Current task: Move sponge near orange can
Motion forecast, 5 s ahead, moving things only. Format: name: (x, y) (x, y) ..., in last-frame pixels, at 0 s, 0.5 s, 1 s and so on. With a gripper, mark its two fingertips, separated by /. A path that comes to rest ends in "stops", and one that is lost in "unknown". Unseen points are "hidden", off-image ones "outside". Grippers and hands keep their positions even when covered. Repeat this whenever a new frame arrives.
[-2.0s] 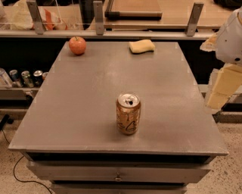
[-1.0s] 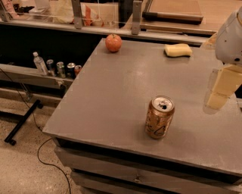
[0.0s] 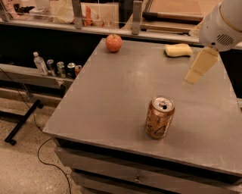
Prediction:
robot gripper: (188, 83)/(189, 33) (178, 72)/(186, 30) (168, 61)/(182, 27) (168, 62)/(183, 31) (169, 63)/(184, 35) (167, 59)/(182, 37) (166, 53)/(182, 36) (166, 53)/(180, 37) (164, 55)/(178, 39) (162, 55)/(177, 39) (158, 54)/(175, 38)

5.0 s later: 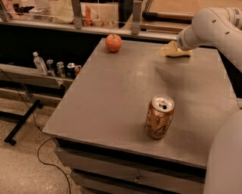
yellow sponge: (178, 50) (178, 50) (178, 50) (177, 51) (177, 51) (177, 51) (178, 45) (177, 38) (172, 33) (171, 38) (175, 46)
robot gripper: (158, 54)/(175, 38) (158, 54)/(174, 39) (160, 53)/(174, 40) (163, 53)/(174, 43) (166, 52)/(174, 45) (169, 53)/(174, 47) (170, 47)/(174, 41) (170, 40)/(174, 35) (167, 36)/(170, 30) (169, 41)/(170, 34) (174, 50)/(175, 42)

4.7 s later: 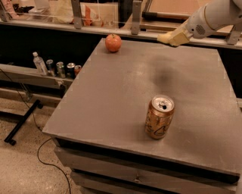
yellow sponge: (171, 39) (177, 49) (182, 60) (184, 65) (184, 67) (187, 70) (188, 77) (185, 85) (178, 93) (176, 96) (177, 100)
robot gripper: (169, 43)/(171, 36) (177, 53)/(177, 46) (185, 63)/(184, 56) (188, 69)/(186, 61) (189, 70)/(187, 63) (191, 74)/(188, 67) (193, 82)/(189, 73) (190, 90)/(186, 81) (183, 99)/(178, 90) (181, 103)/(176, 93) (183, 108)/(177, 97)

